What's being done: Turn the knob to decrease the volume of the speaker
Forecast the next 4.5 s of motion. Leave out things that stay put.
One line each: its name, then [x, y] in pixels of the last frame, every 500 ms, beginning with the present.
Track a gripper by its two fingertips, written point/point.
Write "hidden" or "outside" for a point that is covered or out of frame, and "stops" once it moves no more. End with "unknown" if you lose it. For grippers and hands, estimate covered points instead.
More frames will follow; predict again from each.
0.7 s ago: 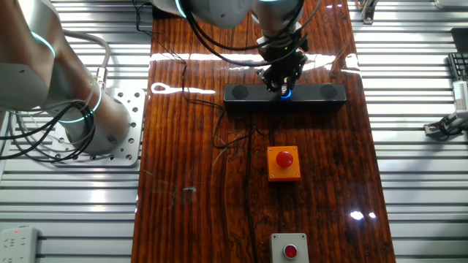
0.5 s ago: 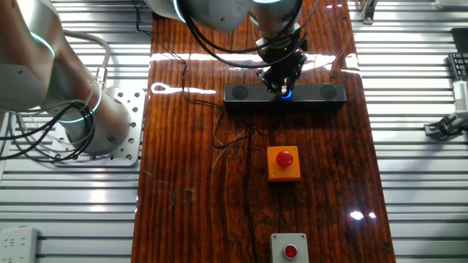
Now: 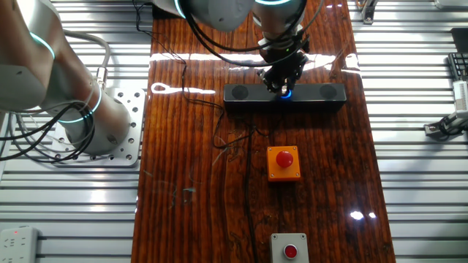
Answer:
gripper: [282, 94]/[289, 90] [282, 94]/[289, 90] [279, 96]/[292, 90] [279, 95]/[293, 90] [279, 92]/[294, 90] [280, 89]/[295, 91] [281, 87]/[294, 95] [284, 85]/[292, 97] [289, 83]/[293, 97] [291, 83]/[294, 97]

